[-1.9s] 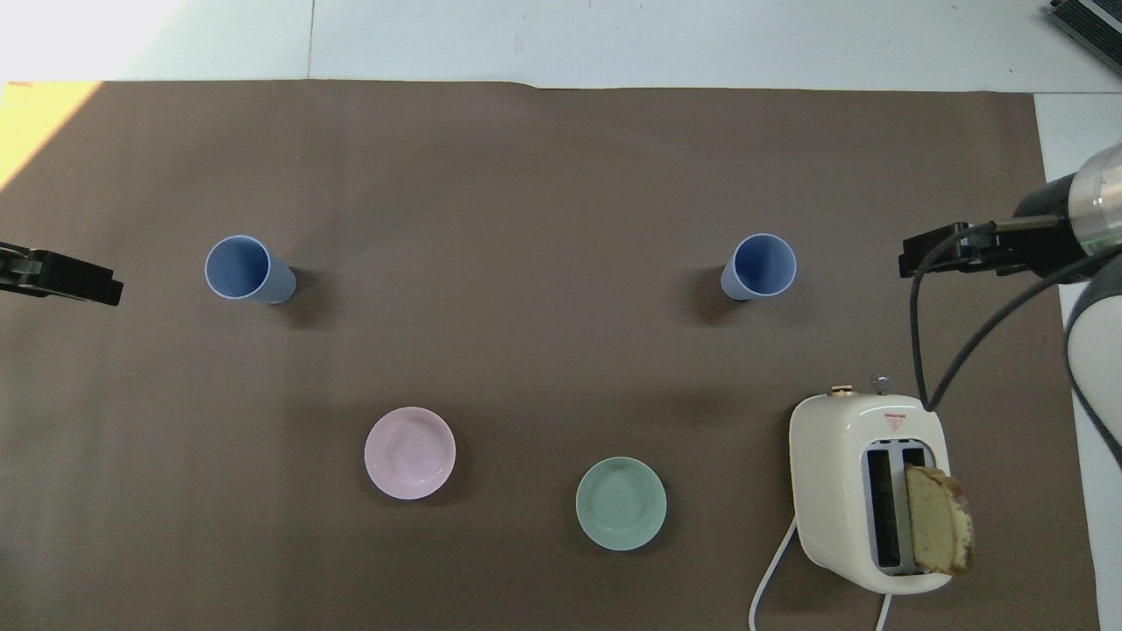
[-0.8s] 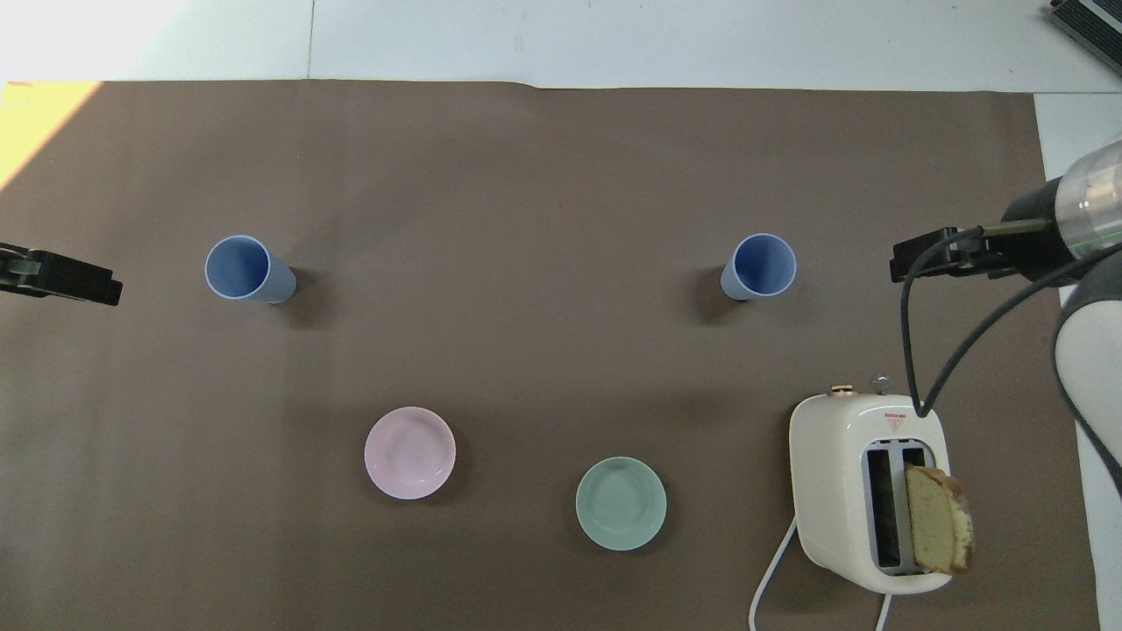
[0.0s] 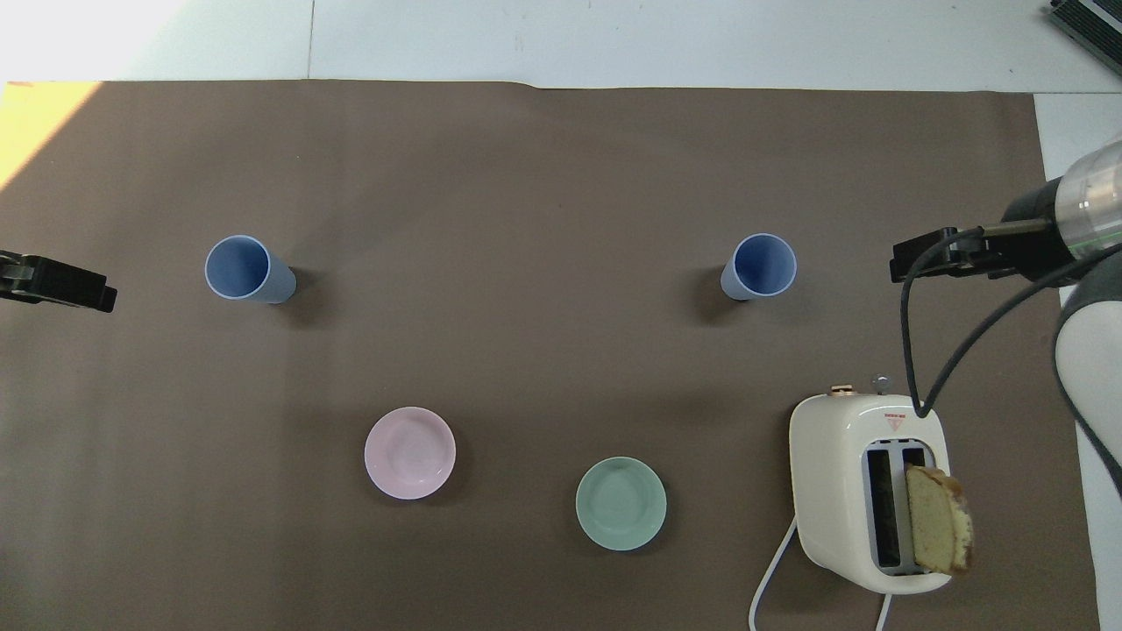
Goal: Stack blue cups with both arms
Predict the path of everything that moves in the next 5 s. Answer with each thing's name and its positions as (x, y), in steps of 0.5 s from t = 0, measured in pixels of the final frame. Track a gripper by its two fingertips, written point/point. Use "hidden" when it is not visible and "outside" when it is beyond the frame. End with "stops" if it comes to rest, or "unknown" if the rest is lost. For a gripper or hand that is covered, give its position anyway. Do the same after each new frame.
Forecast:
blue cup: (249, 270) (249, 270) (249, 270) (249, 270) (249, 270) (249, 270) (249, 270) (249, 270) (250, 270) (282, 270) (361, 272)
robot's left gripper: (103, 299)/(6, 287) (100, 284)/(2, 271) (100, 279)/(2, 266) (100, 281)/(3, 265) (103, 274)/(7, 257) (148, 258)/(61, 241) (180, 253)/(103, 239) (218, 255)/(157, 246) (243, 265)/(199, 260) (241, 267)/(239, 267) (344, 272)/(342, 272)

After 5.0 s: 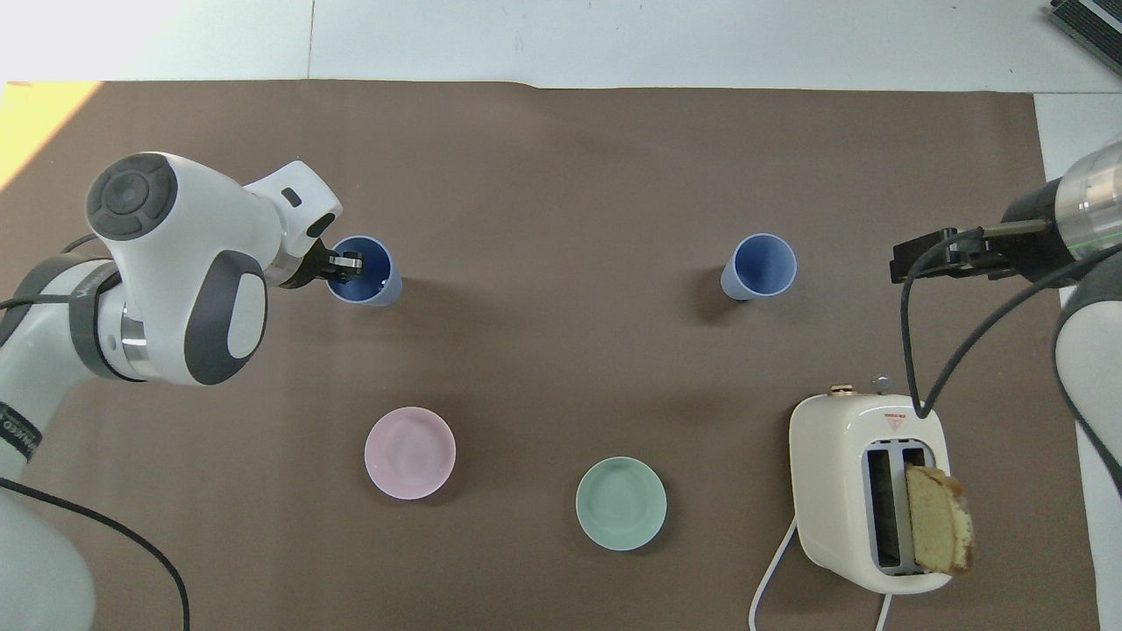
blue cup: (363, 272) (475, 297) (486, 314) stops
blue cup: (759, 266) (759, 266) (759, 266) (759, 266) (759, 266) (759, 266) (759, 266) (750, 257) (691, 246) (558, 245) (463, 276)
robot's left gripper: (346, 272)/(343, 272) (453, 299)/(450, 299) (477, 310)/(445, 310) (413, 273)/(343, 278) (258, 260)/(178, 262) (183, 244)/(100, 243) (158, 264)/(73, 259) (145, 303)/(57, 295) stops
robot's right gripper: (988, 268)/(898, 272) (991, 268)/(900, 271) (983, 256)/(895, 258) (941, 239)/(859, 242) (852, 227)/(783, 230) (830, 254)/(767, 258) (811, 268)/(764, 271) (779, 252)/(776, 253) (739, 244)/(737, 244) (598, 248)/(595, 248) (503, 284)/(500, 283)

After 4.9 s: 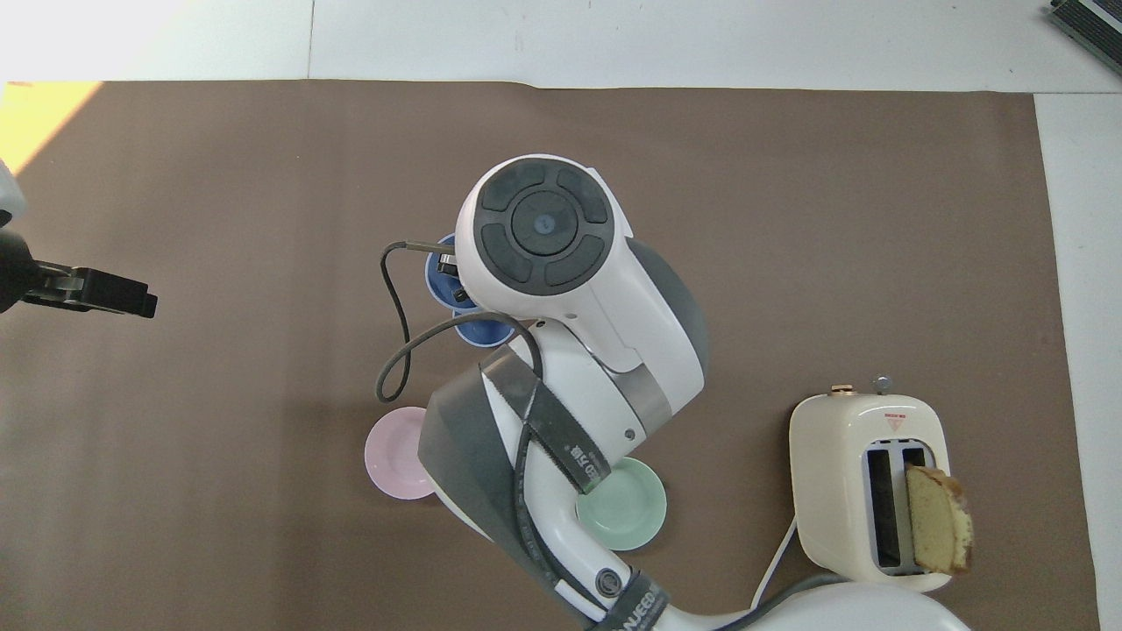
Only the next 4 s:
blue cup: (463, 273) (463, 291) (473, 297) (482, 305) stops
robot's left gripper: (145, 305)/(57, 297) (145, 305)/(57, 297) (146, 305)/(57, 296) (146, 305)/(57, 296) (146, 305)/(57, 296) (146, 305)/(57, 296) (145, 305)/(56, 296) (120, 305)/(27, 296) (103, 301)/(4, 290)
robot's right gripper: (509, 280)/(506, 279) (505, 296)/(501, 295) (516, 305)/(513, 304) (525, 299)/(516, 297) (565, 303)/(503, 286) (679, 286)/(598, 263) (884, 278)/(782, 269) (1038, 268)/(929, 271) (1015, 271)/(915, 273)

